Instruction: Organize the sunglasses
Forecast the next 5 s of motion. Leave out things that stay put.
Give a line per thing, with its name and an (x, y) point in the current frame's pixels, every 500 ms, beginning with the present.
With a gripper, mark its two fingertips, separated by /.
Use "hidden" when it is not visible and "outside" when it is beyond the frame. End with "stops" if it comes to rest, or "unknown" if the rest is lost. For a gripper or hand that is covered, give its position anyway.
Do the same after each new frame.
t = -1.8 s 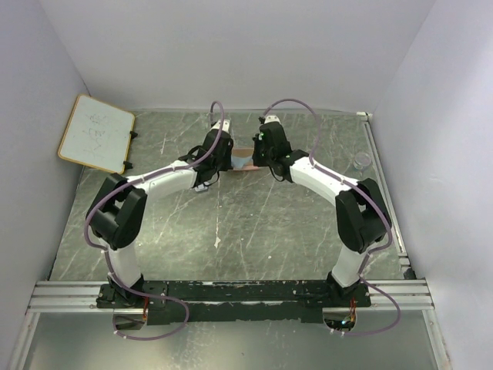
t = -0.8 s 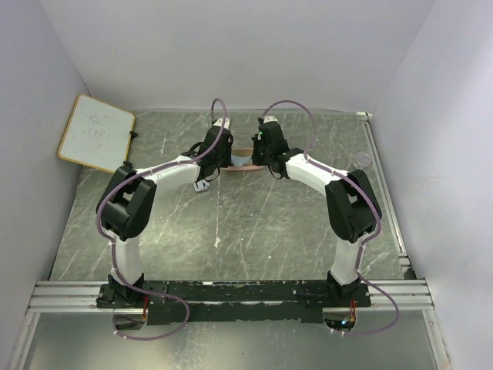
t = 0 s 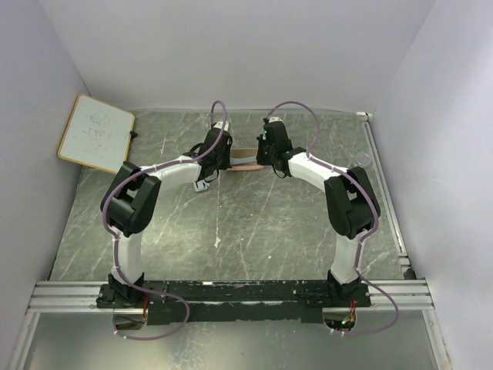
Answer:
pink glasses case: (244, 160) (244, 160) (244, 161) (243, 162) (243, 164) (243, 165) (242, 167) (241, 168) (240, 169) (238, 167) (237, 161)
light blue cleaning cloth: (243, 161) (243, 163) (243, 165) (243, 167) (243, 169) (243, 171) (242, 172) (240, 173) (239, 174) (238, 172) (236, 166)
robot's left gripper: (226, 161)/(226, 161) (226, 161)/(226, 161) (226, 163)/(226, 163) (227, 165)/(227, 165) (226, 173)/(226, 173) (226, 176)/(226, 176) (226, 176)/(226, 176) (223, 176)/(223, 176) (221, 176)/(221, 176) (221, 172)/(221, 172) (222, 168)/(222, 168)
robot's right gripper: (258, 158)/(258, 158) (256, 158)/(257, 158) (255, 160)/(255, 160) (257, 169)/(257, 169) (256, 170)/(257, 170) (256, 171)/(257, 171) (257, 173)/(257, 173) (253, 179)/(253, 179) (251, 180)/(251, 180) (252, 177)/(252, 177) (249, 164)/(249, 164)

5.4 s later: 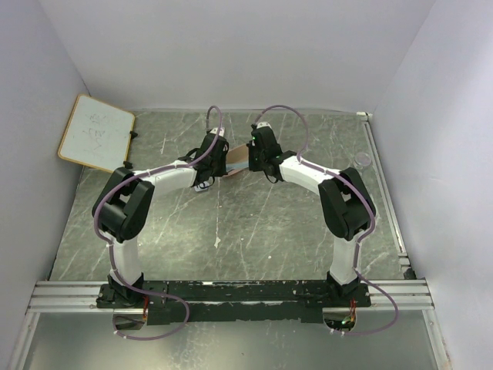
pink glasses case: (237, 160) (237, 160) (238, 161) (239, 169) (240, 179) (240, 186) (240, 188) (240, 189) (240, 184) (240, 181) (240, 180)
light blue cleaning cloth: (236, 166) (237, 164) (238, 167) (239, 174) (240, 183) (240, 191) (240, 192) (239, 194) (239, 190) (238, 184) (238, 178)
robot's left gripper: (222, 168)/(222, 168) (224, 169)/(224, 169) (225, 171)/(225, 171) (224, 178)/(224, 178) (225, 184)/(225, 184) (224, 192)/(224, 192) (223, 195)/(223, 195) (223, 198)/(223, 198) (223, 191)/(223, 191) (223, 186)/(223, 186) (223, 178)/(223, 178)
robot's right gripper: (250, 164)/(251, 164) (249, 156)/(250, 156) (252, 160)/(252, 160) (254, 177)/(255, 177) (254, 186)/(254, 186) (253, 195)/(254, 195) (253, 195)/(253, 195) (254, 197)/(254, 197) (253, 190)/(253, 190) (251, 179)/(251, 179) (251, 174)/(252, 174)

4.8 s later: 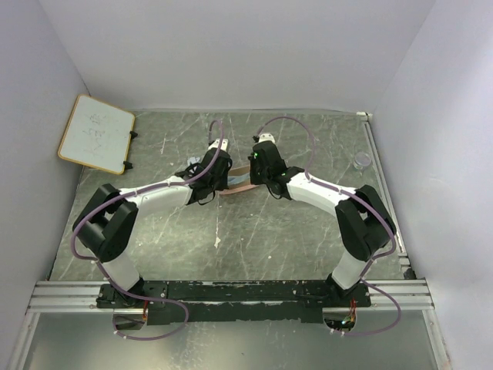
pink glasses case: (240, 180) (240, 180) (240, 180) (240, 180) (240, 180) (240, 180) (240, 183) (240, 186) (241, 189) stops
light blue cleaning cloth: (238, 180) (238, 174) (240, 176) (239, 177) (238, 178) (239, 182) (239, 186) (240, 189) (241, 190) stops
robot's left gripper: (224, 180)/(224, 180) (221, 177)/(221, 177) (222, 179)/(222, 179) (220, 180)/(220, 180) (221, 182)/(221, 182) (222, 185)/(222, 185) (222, 192)/(222, 192) (224, 196)/(224, 196) (225, 197)/(225, 197) stops
robot's right gripper: (251, 175)/(251, 175) (252, 169)/(253, 169) (254, 170)/(255, 170) (252, 171)/(253, 171) (252, 171)/(252, 171) (252, 179)/(253, 179) (252, 185)/(253, 185) (254, 191)/(254, 191) (255, 195)/(256, 195) stops

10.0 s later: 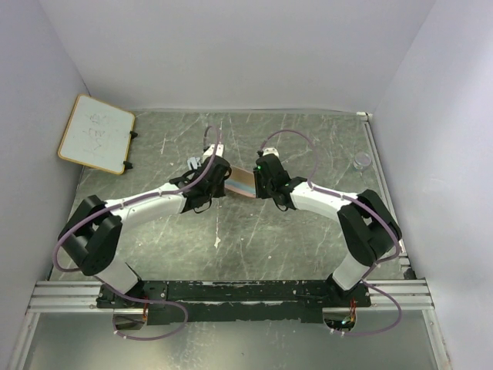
robot's left gripper: (215, 185)/(221, 186) (206, 170)/(212, 170) (203, 148)/(210, 148) (185, 146)/(191, 145) (182, 150)/(187, 149) (185, 166)/(193, 163) (191, 166)/(199, 163) (193, 171)/(201, 168) (195, 176)/(201, 173) (198, 174)/(201, 172) (203, 171)/(203, 171)
robot's right gripper: (257, 190)/(262, 189) (255, 182)/(260, 181) (255, 184)/(260, 184) (243, 188)/(249, 187) (225, 182)/(230, 180) (228, 185)/(233, 184) (230, 185)/(235, 183) stops

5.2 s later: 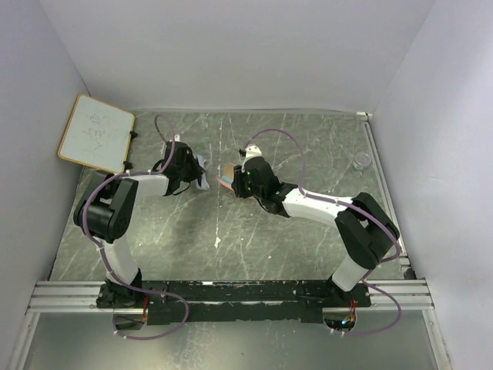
pink glasses case: (240, 181) (240, 181) (240, 181) (240, 181) (239, 182) (233, 187) (229, 193) stops
light blue cleaning cloth: (239, 186) (239, 186) (239, 186) (239, 186) (238, 187) (231, 192) (225, 195) stops
white-framed sunglasses: (201, 172) (196, 180) (198, 187) (200, 191) (200, 191) (200, 191) (201, 189) (206, 186) (217, 187) (222, 190) (221, 192)
robot's left gripper: (204, 171)/(204, 171) (198, 179)/(198, 179) (201, 189)/(201, 189) (202, 190)/(202, 190) (203, 190)/(203, 190) (203, 190)/(203, 190) (203, 189)/(203, 189) (208, 179)/(208, 179) (222, 187)/(222, 187) stops
robot's right gripper: (232, 185)/(237, 184) (235, 185)/(240, 184) (244, 187)/(249, 186) (263, 173)/(268, 173) (258, 166)/(262, 166) (244, 179)/(248, 178) (243, 188)/(247, 187) (244, 193)/(248, 192) (242, 192)/(246, 191) stops

